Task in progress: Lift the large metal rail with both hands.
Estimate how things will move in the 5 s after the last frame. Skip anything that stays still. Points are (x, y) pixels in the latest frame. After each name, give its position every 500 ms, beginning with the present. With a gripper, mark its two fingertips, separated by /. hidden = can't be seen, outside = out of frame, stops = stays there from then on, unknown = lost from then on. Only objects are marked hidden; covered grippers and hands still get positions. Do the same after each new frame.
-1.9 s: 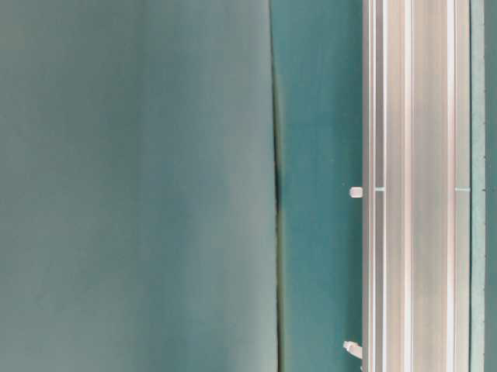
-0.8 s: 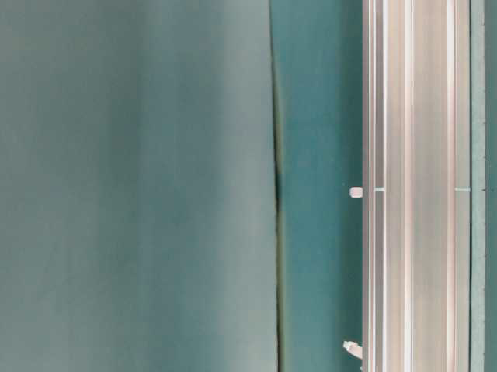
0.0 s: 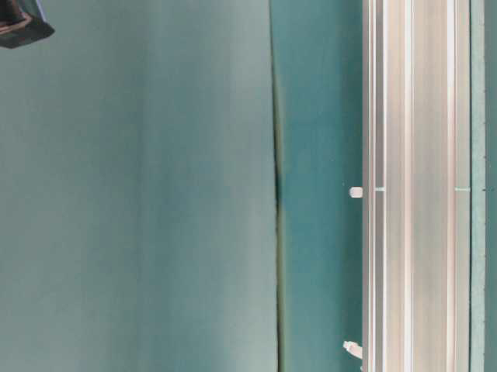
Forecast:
large aluminium rail: (416, 188) (416, 188) (416, 188) (416, 188) (416, 188) (413, 188) (394, 185) (375, 182) (285, 185) (152, 190) (77, 192)

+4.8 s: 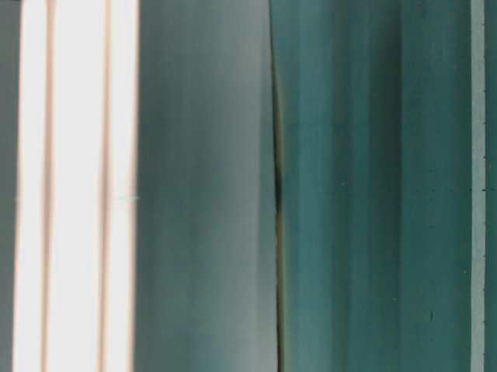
large aluminium rail: (77, 192) hidden hidden hidden hidden (150, 203) (264, 206) (328, 204) (375, 194) (405, 190) (412, 187)
right gripper: outside outside outside outside outside (121, 2)/(121, 10) (256, 2)/(252, 17) (328, 2)/(318, 20) (365, 0)/(360, 6) (395, 0)/(389, 3) (403, 0)/(395, 2)

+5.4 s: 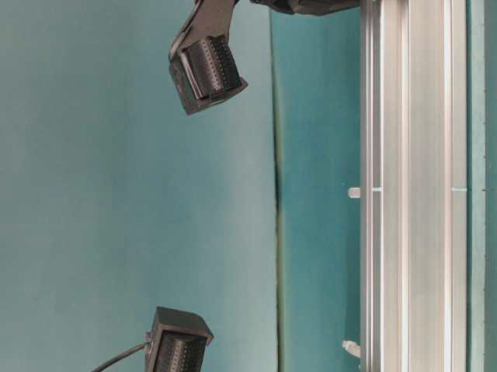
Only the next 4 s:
right gripper: (404, 0)/(396, 2) (404, 0)/(396, 2) (404, 0)/(392, 5) (370, 0)/(362, 7) (278, 0)/(274, 10) (196, 1)/(191, 10) outside outside outside

